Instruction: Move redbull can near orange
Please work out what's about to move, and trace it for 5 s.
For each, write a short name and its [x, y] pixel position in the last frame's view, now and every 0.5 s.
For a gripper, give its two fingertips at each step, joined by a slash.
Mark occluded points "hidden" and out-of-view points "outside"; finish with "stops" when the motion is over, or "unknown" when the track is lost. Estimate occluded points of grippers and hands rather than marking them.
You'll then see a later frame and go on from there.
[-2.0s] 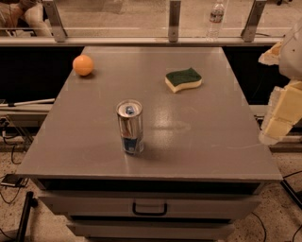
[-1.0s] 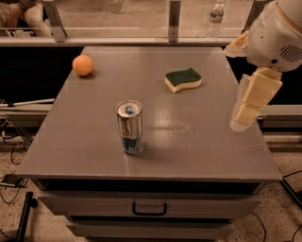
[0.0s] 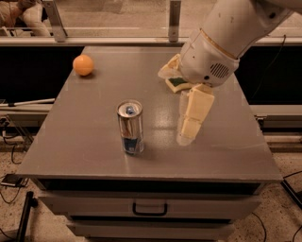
silver and blue Red Bull can: [131, 127] [131, 127] [131, 127] [131, 127] [131, 127] [131, 127] [130, 126] [129, 123] [127, 120] [127, 110] [128, 81]
robot gripper with cream fingers: [183, 142]/[159, 74] [171, 146]/[146, 77] [160, 146]/[137, 77] [148, 144]/[129, 80] [139, 141]/[123, 88] [131, 135]/[120, 96] [126, 127]/[119, 104] [124, 124]/[118, 100] [122, 121]/[117, 97] [122, 111]/[117, 87] [123, 81]/[119, 58]

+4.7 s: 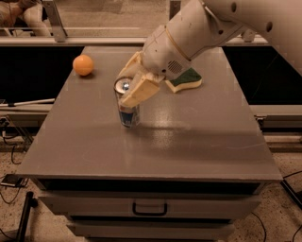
silver and blue Red Bull can: [127, 102] [128, 70] [126, 51] [122, 42] [118, 44] [115, 46] [111, 50] [108, 54] [107, 58] [105, 60] [102, 62]
robot gripper with cream fingers: [123, 103]/[118, 80] [123, 69]/[120, 48] [121, 48]/[120, 28] [117, 39]/[118, 20] [114, 41]/[115, 22] [110, 43]/[113, 25] [107, 47]/[110, 29] [104, 51]/[107, 34] [101, 54]/[105, 37] [100, 56]/[103, 39] [97, 58]/[101, 41]

